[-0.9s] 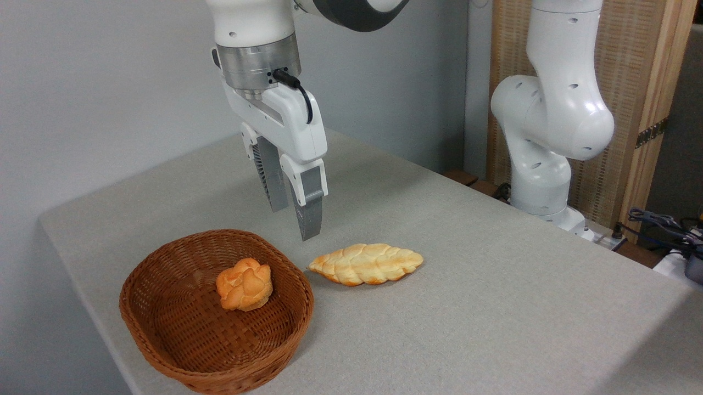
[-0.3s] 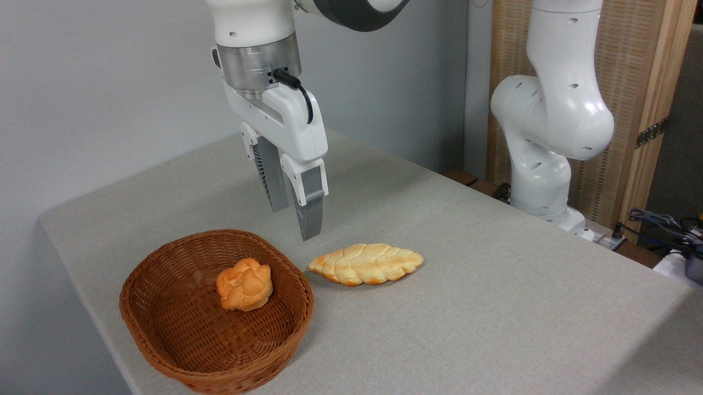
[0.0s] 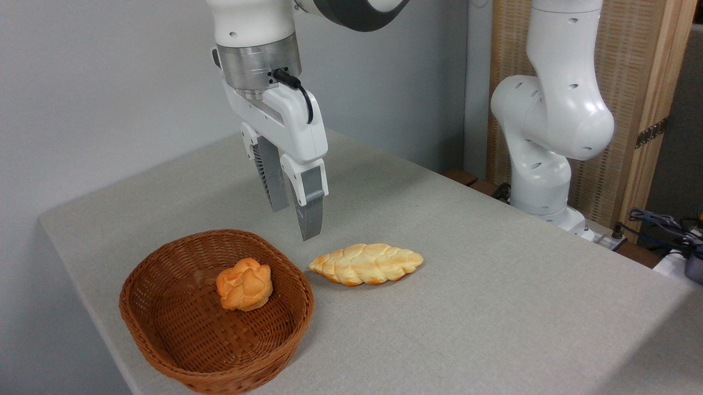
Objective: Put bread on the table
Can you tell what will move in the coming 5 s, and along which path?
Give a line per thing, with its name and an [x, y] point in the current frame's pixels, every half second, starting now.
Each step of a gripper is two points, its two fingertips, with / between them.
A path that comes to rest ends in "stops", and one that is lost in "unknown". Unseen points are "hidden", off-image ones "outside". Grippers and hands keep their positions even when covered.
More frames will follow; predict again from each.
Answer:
round orange bread roll: [245, 285] [245, 285] [245, 285] [245, 285] [245, 285] [244, 285] [243, 284] [254, 272] [282, 245] [308, 226] [321, 227]
robot gripper: [311, 237]/[279, 210] [313, 238]/[280, 210] [315, 239]/[282, 212] [294, 256]/[265, 228] [272, 273]/[248, 245] [258, 285]/[238, 258] [255, 290]/[240, 268] [265, 281]/[252, 263] [292, 250]/[279, 235] [317, 230]/[305, 219] [331, 230]/[320, 220]

